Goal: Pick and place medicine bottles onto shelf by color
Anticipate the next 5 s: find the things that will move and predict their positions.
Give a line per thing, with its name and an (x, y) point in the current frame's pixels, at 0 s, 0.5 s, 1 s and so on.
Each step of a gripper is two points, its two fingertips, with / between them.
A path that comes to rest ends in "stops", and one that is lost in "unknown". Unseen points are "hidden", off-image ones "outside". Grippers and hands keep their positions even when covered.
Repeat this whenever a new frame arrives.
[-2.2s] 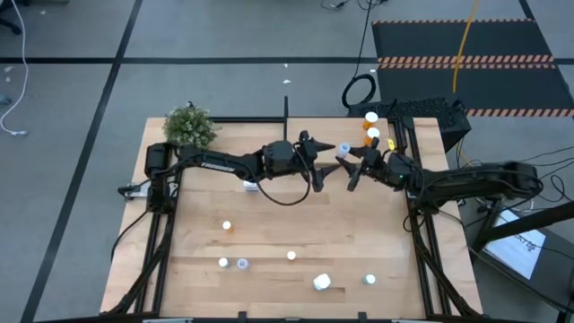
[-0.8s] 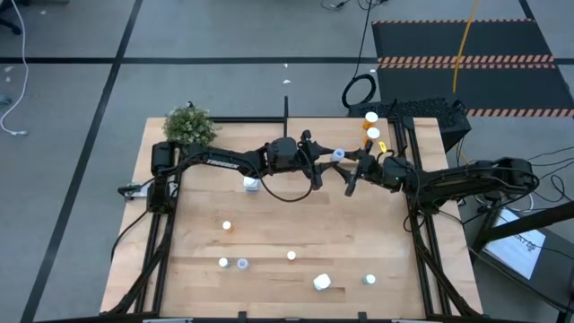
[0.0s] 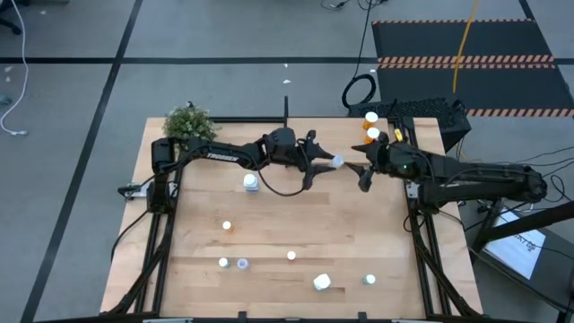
clear bottle with lavender cap: (336, 162) (335, 167) (335, 170) (335, 170) (336, 167) (339, 152) (342, 118) (346, 116) stops
robot's left gripper: (335, 159)/(335, 168) (335, 165)/(333, 175) (334, 167)/(333, 176) (334, 167)/(333, 176) (334, 166)/(333, 176) (311, 139)/(314, 160) (291, 133)/(294, 149) stops
robot's right gripper: (345, 162)/(352, 148) (335, 173)/(337, 159) (334, 174)/(335, 164) (334, 173)/(334, 163) (334, 173)/(335, 163) (336, 154)/(338, 146) (338, 121)/(340, 113) (344, 114)/(345, 107) (345, 113)/(346, 106) (344, 118)/(346, 112) (346, 119)/(347, 112)

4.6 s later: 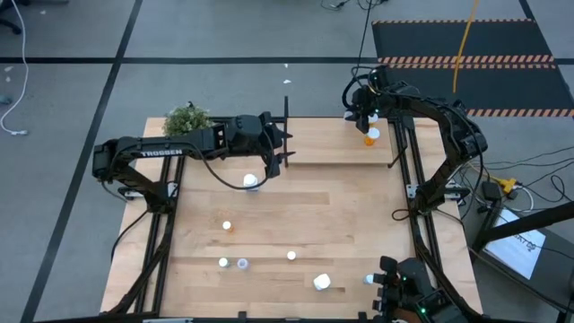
robot's left gripper: (291, 137)/(294, 152) (291, 137)/(294, 152) (292, 138)/(294, 153) (292, 139)/(294, 154) (292, 139)/(294, 154) (292, 139)/(294, 154) (287, 136)/(291, 151) (275, 159)/(278, 175) (258, 206)/(261, 222) (237, 243)/(240, 259) (238, 253)/(241, 268)
robot's right gripper: (345, 118)/(346, 111) (346, 119)/(348, 112) (347, 120)/(348, 113) (347, 121)/(348, 114) (347, 121)/(348, 113) (346, 120)/(347, 112) (340, 121)/(342, 110) (332, 160)/(333, 148) (333, 199)/(332, 187) (334, 210)/(332, 197) (333, 205)/(331, 192)

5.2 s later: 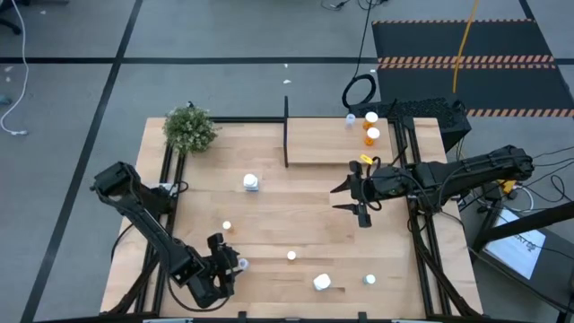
clear bottle with lavender cap: (243, 264) (243, 263) (252, 253) (263, 241) (271, 234) (278, 229) (282, 227) (283, 224) (283, 224) (289, 213) (295, 202)
robot's left gripper: (239, 254)/(242, 269) (243, 254)/(246, 268) (251, 251)/(251, 261) (267, 235)/(265, 247) (287, 225)/(282, 236) (287, 226)/(282, 235) (288, 223)/(283, 233) (290, 219)/(285, 229) (290, 218)/(285, 230) (291, 198)/(289, 219) (292, 184)/(295, 207)
robot's right gripper: (333, 206)/(331, 192) (333, 206)/(331, 192) (331, 205)/(330, 191) (319, 208)/(317, 194) (300, 227)/(296, 209) (292, 231)/(286, 214) (292, 233)/(286, 217) (291, 230)/(286, 217) (290, 228)/(287, 219) (296, 223)/(292, 213) (302, 205)/(302, 194)

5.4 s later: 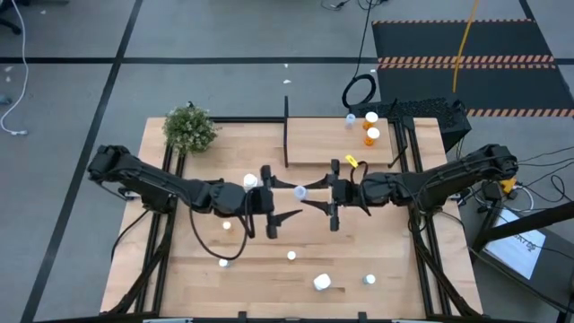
clear bottle with lavender cap: (300, 193) (300, 194) (300, 195) (300, 195) (298, 191) (300, 191) (309, 192) (309, 190) stops
robot's left gripper: (301, 187)/(303, 209) (302, 187)/(305, 206) (303, 190)/(305, 203) (303, 190)/(304, 202) (299, 183)/(301, 195) (301, 187)/(302, 198) (309, 188)/(310, 198) (309, 186)/(310, 197) (311, 186)/(312, 197) stops

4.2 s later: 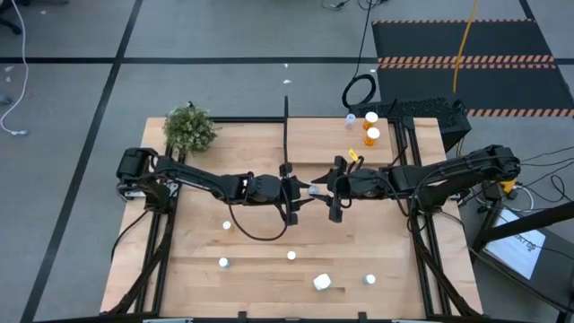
clear bottle with lavender cap: (313, 190) (313, 190) (314, 190) (322, 177) (335, 154) (347, 133) (352, 126) (352, 128) (352, 134) stops
robot's left gripper: (312, 187)/(314, 198) (314, 186)/(315, 196) (314, 186)/(315, 197) (309, 182)/(312, 200) (293, 181)/(296, 202) (293, 171)/(296, 188) stops
robot's right gripper: (310, 193)/(312, 182) (312, 193)/(313, 182) (312, 193)/(313, 184) (314, 194)/(314, 185) (326, 166)/(327, 157) (342, 134)/(344, 127) (347, 129)/(350, 122) (346, 132)/(348, 125) (346, 137)/(349, 130) stops

